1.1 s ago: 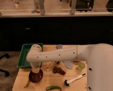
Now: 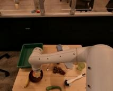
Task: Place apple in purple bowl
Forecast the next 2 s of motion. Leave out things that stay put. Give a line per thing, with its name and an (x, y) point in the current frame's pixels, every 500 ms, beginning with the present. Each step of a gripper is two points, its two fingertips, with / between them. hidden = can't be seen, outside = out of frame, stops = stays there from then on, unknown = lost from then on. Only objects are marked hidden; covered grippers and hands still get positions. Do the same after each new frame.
robot's right gripper: (36, 73)/(36, 73) (36, 75)/(35, 72) (38, 79)/(34, 68) stops

